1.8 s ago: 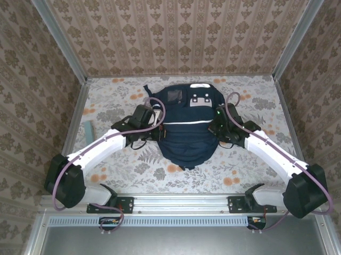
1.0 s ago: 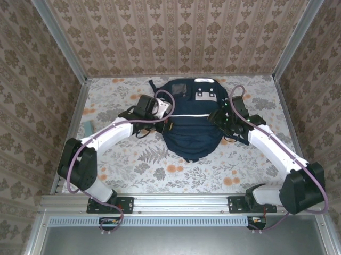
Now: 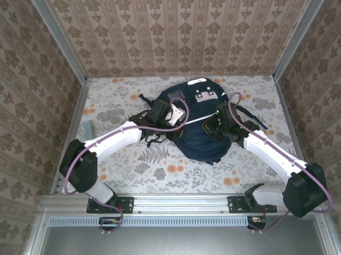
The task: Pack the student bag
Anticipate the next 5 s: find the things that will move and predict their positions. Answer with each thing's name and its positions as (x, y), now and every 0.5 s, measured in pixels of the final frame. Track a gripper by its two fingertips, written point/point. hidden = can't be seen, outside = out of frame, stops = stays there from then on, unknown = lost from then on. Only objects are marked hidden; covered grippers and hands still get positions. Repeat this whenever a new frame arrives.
light blue pencil case: (91, 135) (91, 135) (91, 135) (91, 135) (94, 133) (122, 135) (140, 148) (142, 151) (142, 151) (143, 151) (148, 149)
robot's left gripper: (180, 132)/(180, 132) (162, 122)/(172, 124) (100, 128)/(117, 121) (83, 137)/(99, 127) (90, 134)/(96, 131) (121, 132)/(126, 130) (139, 150)/(147, 149) (124, 140)/(141, 133) (104, 137)/(119, 126) (101, 142)/(116, 130) (103, 141)/(118, 130)
robot's right gripper: (205, 127)/(205, 127) (199, 123)/(207, 131) (200, 119)/(214, 130) (200, 120)/(216, 131) (198, 122)/(213, 132) (197, 123)/(212, 132) (192, 129)/(209, 136) (173, 142)/(191, 142) (140, 148)/(157, 145) (139, 151)/(149, 148) (146, 151)/(152, 149)

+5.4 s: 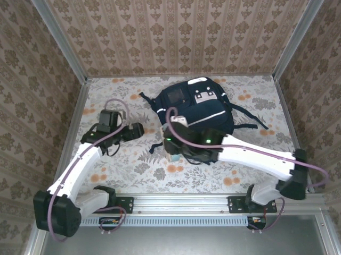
light blue pencil case: (170, 143) (217, 132) (227, 131) (231, 132) (228, 134) (229, 133) (218, 130) (208, 121) (205, 114) (206, 113) (203, 108)
robot's left gripper: (123, 134)/(140, 130) (166, 123)/(184, 131) (193, 122)/(203, 134) (194, 118)/(202, 127) (196, 117)/(201, 125) (196, 123)/(198, 128) (198, 111)/(199, 112) (199, 108)/(199, 108) (200, 105)/(200, 106) (200, 106)/(201, 107) (201, 108)/(202, 109)
robot's right gripper: (168, 142)/(174, 141) (215, 131)/(221, 133) (231, 129)/(236, 132) (232, 129)/(237, 133) (227, 131)/(231, 135) (227, 131)/(232, 135) (218, 127)/(222, 131) (209, 117)/(212, 122) (207, 106)/(210, 112) (211, 114)/(214, 119) (204, 114)/(205, 115)

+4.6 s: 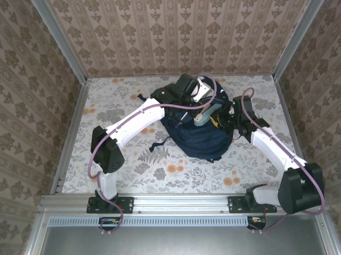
light blue pencil case: (207, 113) (202, 107) hidden hidden hidden hidden hidden hidden hidden hidden hidden
robot's left gripper: (200, 106)/(201, 107) (200, 107)/(201, 108) (184, 94)/(194, 98) (167, 125)/(176, 129) (176, 128)/(179, 131) (178, 129)/(180, 131) (179, 130)/(179, 130) (178, 131)/(178, 131) (165, 129)/(171, 132) (172, 127)/(176, 131) (176, 131)/(176, 131)
robot's right gripper: (211, 116)/(212, 119) (203, 113)/(204, 113) (215, 114)/(218, 118) (218, 118)/(229, 126) (211, 116)/(223, 123) (207, 117)/(219, 123) (195, 120)/(204, 125) (187, 120)/(189, 121) (188, 117)/(189, 118) (190, 118)/(192, 118) (190, 118)/(191, 119)

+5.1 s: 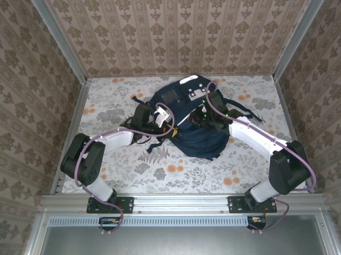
navy blue backpack: (192, 115) (190, 116) (191, 116) (191, 116) (191, 116) (191, 116) (192, 116) (192, 115) (188, 116) (180, 118) (171, 118)
robot's left gripper: (176, 132)/(176, 132) (182, 137)/(182, 137) (180, 133)/(187, 136) (153, 125)/(164, 124) (151, 127)/(162, 124) (160, 126)/(167, 122) (169, 127)/(173, 124) (173, 125)/(176, 123) (173, 123)/(173, 123) (158, 119)/(158, 119) (131, 129)/(137, 122)
robot's right gripper: (190, 119)/(191, 119) (187, 120)/(188, 121) (197, 121)/(205, 125) (184, 137)/(194, 137) (182, 138)/(187, 138) (187, 138)/(188, 138) (187, 138)/(188, 137) (187, 137)/(187, 137) (196, 134)/(197, 134) (194, 129)/(195, 129) (163, 130)/(163, 130)

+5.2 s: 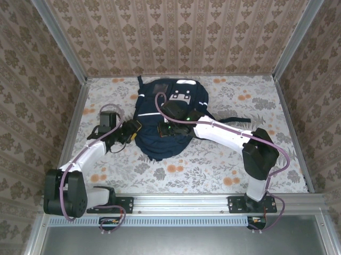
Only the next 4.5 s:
robot's left gripper: (135, 133)/(140, 126) (139, 126)/(142, 120) (144, 124)/(144, 124) (144, 124)/(144, 124) (142, 124)/(143, 123) (106, 120)/(122, 110) (88, 130)/(106, 123) (97, 124)/(115, 121) (99, 124)/(117, 122) (100, 121)/(119, 120)
robot's right gripper: (161, 130)/(161, 130) (161, 130)/(161, 130) (165, 130)/(165, 130) (188, 125)/(188, 125) (188, 116)/(190, 116) (205, 102)/(227, 102) (238, 115)/(258, 120) (235, 118)/(254, 121) (229, 118)/(248, 119) (230, 118)/(248, 118)

